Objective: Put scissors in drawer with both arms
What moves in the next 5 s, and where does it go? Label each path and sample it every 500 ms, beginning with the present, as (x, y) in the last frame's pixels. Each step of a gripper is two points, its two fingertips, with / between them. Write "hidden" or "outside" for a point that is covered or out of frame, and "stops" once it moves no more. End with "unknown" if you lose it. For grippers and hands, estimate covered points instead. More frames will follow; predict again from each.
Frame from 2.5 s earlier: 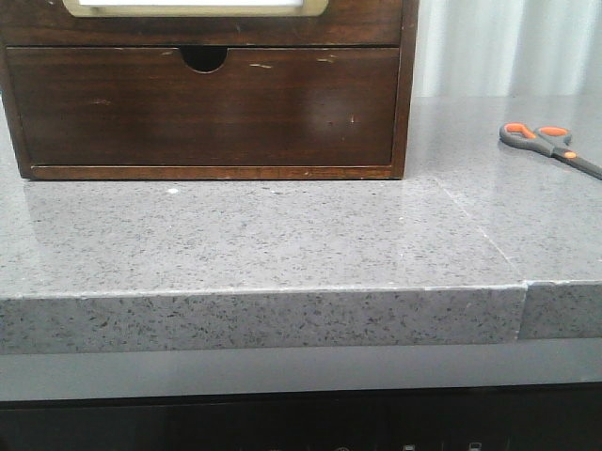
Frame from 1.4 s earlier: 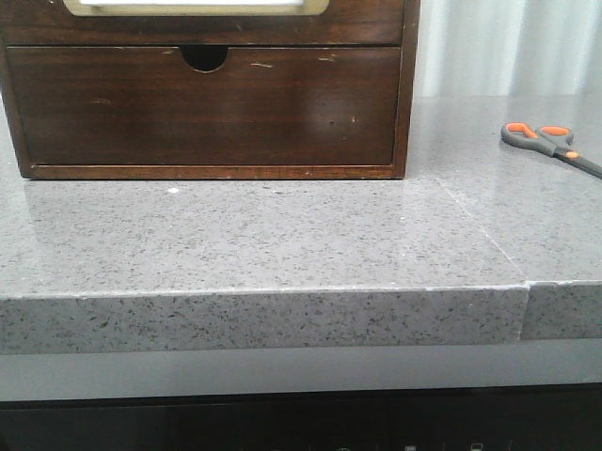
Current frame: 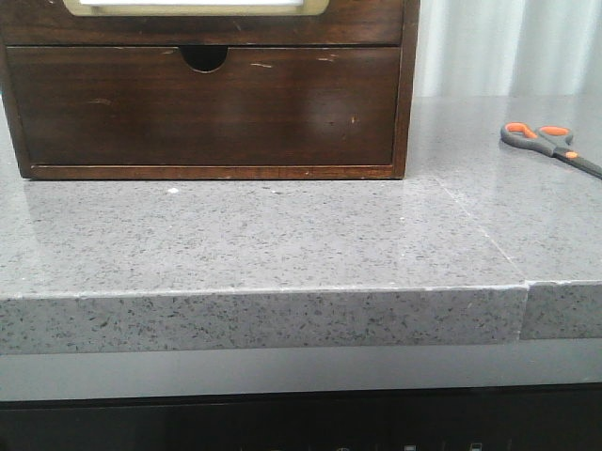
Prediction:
wooden drawer with white handle: (200, 21) (200, 21) (200, 21) (200, 21) (200, 21) (200, 21) (202, 21) (214, 25) (228, 33) (230, 39) (230, 39)
left gripper: outside outside outside outside outside (115, 45)/(94, 36) (127, 25)/(107, 17) (86, 24)/(65, 14) (39, 37)/(21, 24) (28, 66)/(21, 43) outside

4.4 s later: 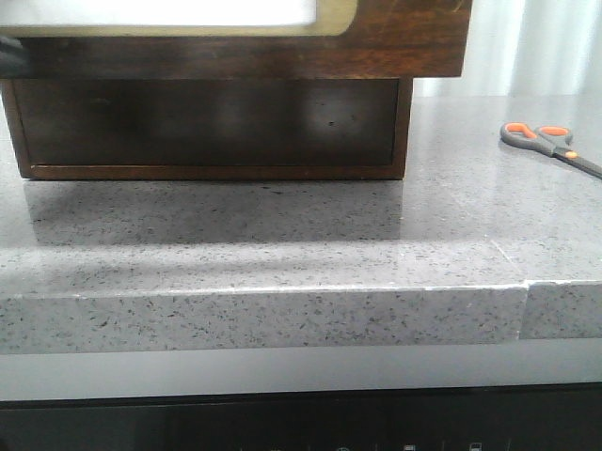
grey and orange scissors: (553, 147) (553, 147) (553, 147) (553, 147) (553, 147) (553, 147) (553, 147) (553, 147) (555, 146) (557, 146) (562, 94)
right gripper: outside outside outside outside outside outside outside (564, 155)/(600, 146) (568, 159)/(596, 152) (571, 163)/(592, 159) (579, 114)/(597, 116)

